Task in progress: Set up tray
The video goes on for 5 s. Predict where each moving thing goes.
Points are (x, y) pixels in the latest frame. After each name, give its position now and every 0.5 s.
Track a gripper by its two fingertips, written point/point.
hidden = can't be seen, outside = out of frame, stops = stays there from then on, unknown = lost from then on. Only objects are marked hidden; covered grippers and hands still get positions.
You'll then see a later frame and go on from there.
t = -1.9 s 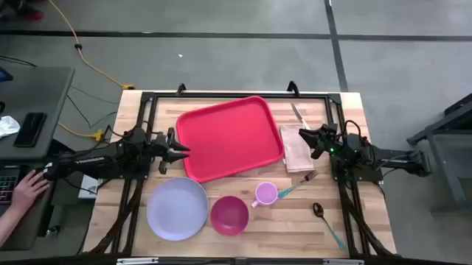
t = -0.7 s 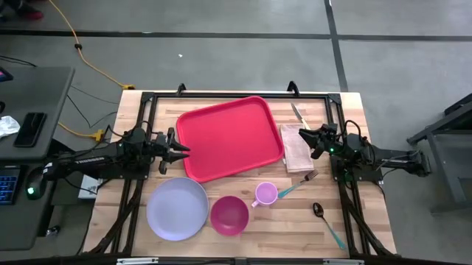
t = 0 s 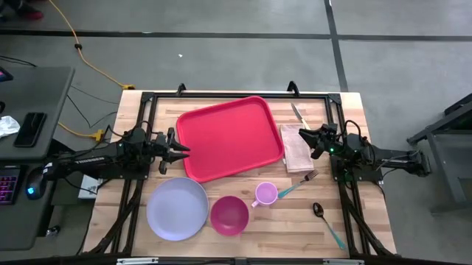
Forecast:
robot's right gripper: (298, 132)/(298, 131) (298, 132)/(298, 131) (298, 132)/(299, 130) (298, 141)/(297, 139) (290, 149)/(290, 146) (280, 172)/(279, 168) (275, 184)/(274, 180) (272, 186)/(271, 183) stops

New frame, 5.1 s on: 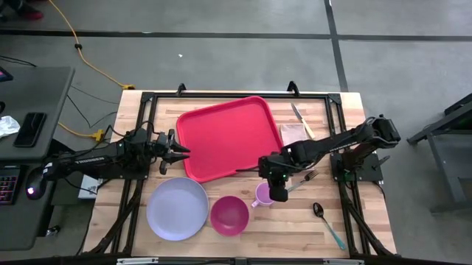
lilac plastic mug: (265, 194) (268, 199) (268, 199) (269, 197) (268, 196) (262, 189) (254, 174) (243, 160) (232, 142) (225, 133) (219, 135)
robot's left gripper: (190, 152)/(189, 157) (190, 152)/(189, 157) (190, 152)/(189, 157) (190, 152)/(189, 157) (190, 152)/(189, 157) (190, 152)/(189, 157) (190, 152)/(189, 157) (189, 143)/(188, 149) (187, 139)/(186, 145) (187, 137)/(186, 143) (190, 137)/(190, 142)
robot's right gripper: (269, 188)/(269, 184) (268, 188)/(268, 185) (269, 188)/(269, 184) (269, 188)/(269, 185) (268, 186)/(268, 186) (260, 178)/(260, 178) (257, 162)/(257, 162) (251, 152)/(251, 152) (237, 132)/(237, 132) (233, 124)/(233, 124) (225, 132)/(225, 132)

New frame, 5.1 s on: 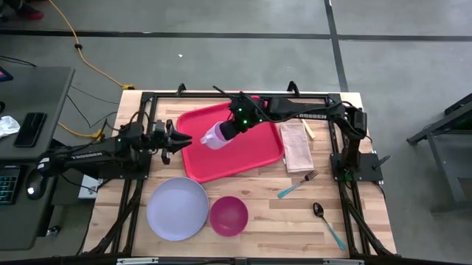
lilac plastic mug: (218, 135) (224, 132) (231, 132) (232, 134) (232, 133) (231, 132) (229, 131) (227, 130) (226, 130) (224, 130) (221, 130)
robot's left gripper: (192, 138)/(191, 143) (204, 137)/(204, 142) (214, 137)/(214, 142) (214, 134)/(215, 139) (214, 133)/(216, 138) (216, 131)/(217, 136) (215, 129)/(217, 135) (215, 128)/(216, 133) (215, 129)/(215, 131) (214, 128)/(215, 131) (209, 130)/(210, 133)
robot's right gripper: (225, 131)/(225, 131) (232, 129)/(232, 129) (237, 128)/(237, 128) (240, 130)/(240, 130) (239, 130)/(239, 130) (236, 129)/(236, 129) (235, 129)/(235, 129) (234, 129)/(234, 129) (234, 129)/(234, 129) (233, 128)/(233, 127) (230, 129)/(232, 128)

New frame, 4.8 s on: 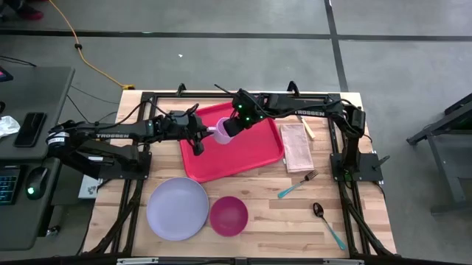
lilac plastic mug: (223, 130) (217, 130) (212, 129) (205, 128) (193, 121) (187, 121) stops
robot's left gripper: (212, 129)/(213, 132) (209, 132)/(209, 133) (208, 128)/(208, 128) (196, 113)/(197, 113) (181, 112)/(182, 113) (175, 114)/(176, 114) stops

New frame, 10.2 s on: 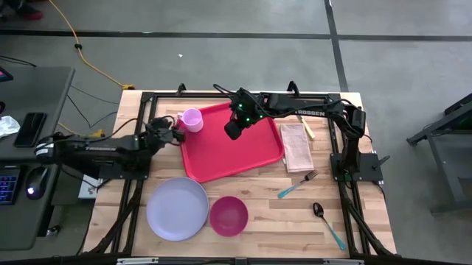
robot's left gripper: (172, 122)/(180, 124) (187, 130)/(191, 135) (190, 143)/(191, 147) (190, 146)/(190, 150) (191, 143)/(190, 147) (193, 141)/(193, 146) (194, 144)/(193, 150) (191, 167)/(190, 174) (175, 178)/(178, 185) stops
robot's right gripper: (229, 128)/(231, 126) (239, 134)/(241, 132) (245, 138)/(246, 135) (261, 132)/(263, 130) (280, 134)/(281, 132) (291, 141)/(291, 139) (298, 142)/(298, 140) (298, 144)/(298, 142) (298, 145)/(298, 142) stops

